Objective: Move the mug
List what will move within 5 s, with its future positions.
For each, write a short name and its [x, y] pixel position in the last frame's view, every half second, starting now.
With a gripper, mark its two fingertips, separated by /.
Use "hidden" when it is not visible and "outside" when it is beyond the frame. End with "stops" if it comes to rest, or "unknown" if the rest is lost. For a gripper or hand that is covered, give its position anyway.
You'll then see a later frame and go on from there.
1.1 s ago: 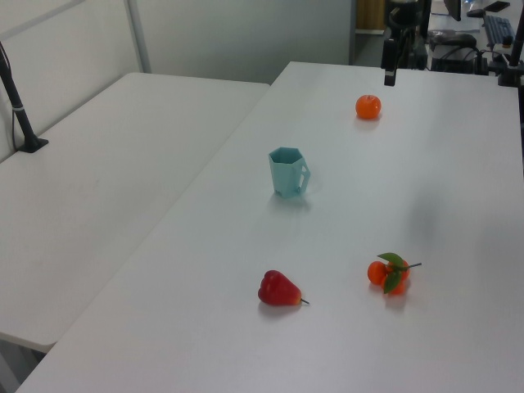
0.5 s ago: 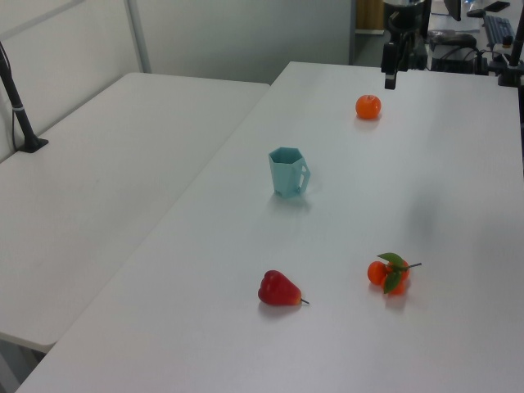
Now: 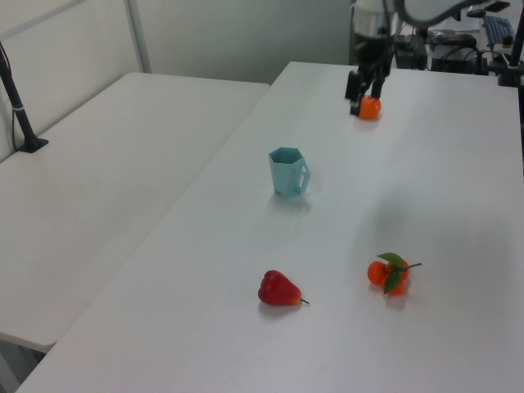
light blue hexagonal mug: [288, 172] [288, 172] [288, 172] [288, 172] [287, 170] [291, 156] [337, 140] [382, 150] [390, 161] [388, 166] [391, 166]
gripper: [373, 100]/[354, 115] [342, 145]/[319, 161] [323, 172]/[300, 187] [315, 177]/[297, 189] [308, 182]/[302, 186] [308, 167]/[302, 171] [355, 139]/[350, 144] [415, 156]/[411, 162] [408, 163]/[404, 169] [417, 164]/[409, 176] [413, 115]/[398, 138]

